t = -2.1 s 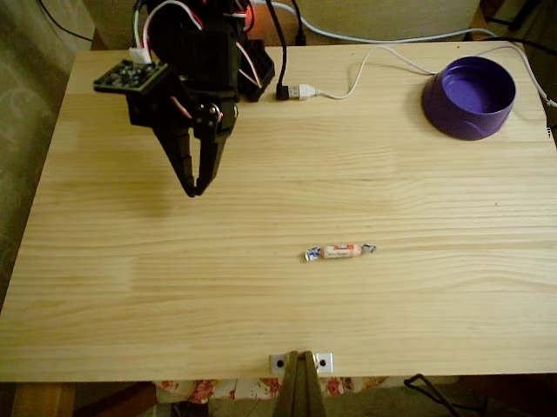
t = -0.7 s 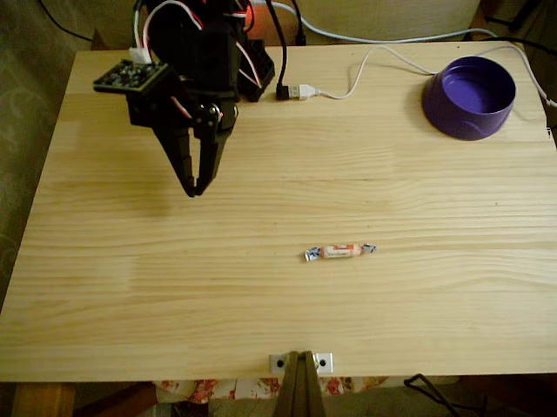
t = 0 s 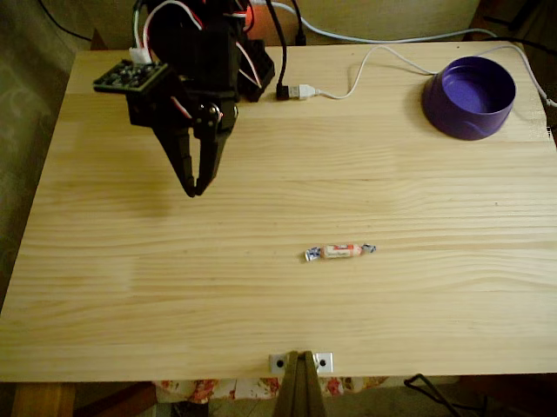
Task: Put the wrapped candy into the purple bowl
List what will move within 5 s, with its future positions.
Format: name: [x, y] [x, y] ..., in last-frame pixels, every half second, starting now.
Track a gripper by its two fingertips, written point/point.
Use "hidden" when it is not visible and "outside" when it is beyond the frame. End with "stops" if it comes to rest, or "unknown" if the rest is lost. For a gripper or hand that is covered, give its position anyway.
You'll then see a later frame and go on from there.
gripper: [195, 196]/[197, 197] [199, 197]/[200, 197] [199, 197]/[200, 197] [188, 196]/[190, 196] [173, 197]/[175, 197] [201, 231]/[203, 230] [256, 235]/[257, 234] [309, 253]/[312, 247] [340, 252]/[348, 227] [327, 259]/[334, 235] [334, 256]/[338, 232]

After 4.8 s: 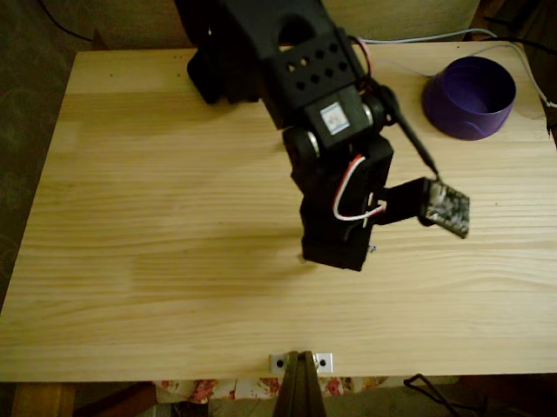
wrapped candy: [340, 252] [340, 252] [340, 252] [340, 255] [348, 245] [405, 165] [488, 70] [521, 37] [504, 58] [486, 80] [472, 96]
gripper: [332, 258]/[337, 234] [335, 257]/[337, 234] [335, 260]/[336, 243] [336, 258]/[337, 248] [331, 260]/[338, 250] [391, 168]/[400, 158] [504, 59]/[506, 48] [522, 52]/[521, 42] [525, 54]/[525, 45] [525, 56]/[525, 38] outside

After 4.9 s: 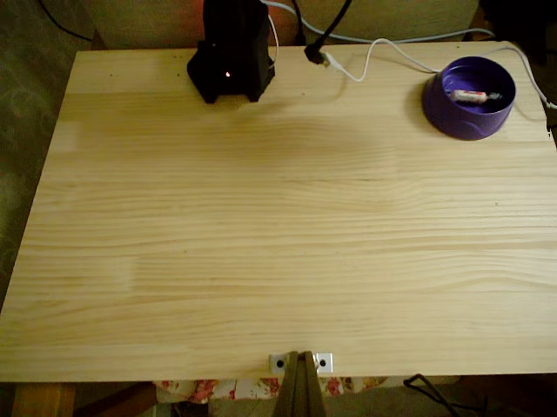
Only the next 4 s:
gripper: [551, 64]/[551, 62] [444, 184]/[445, 182] [193, 218]/[196, 218] [139, 199]/[141, 199] [178, 191]/[179, 192] stops

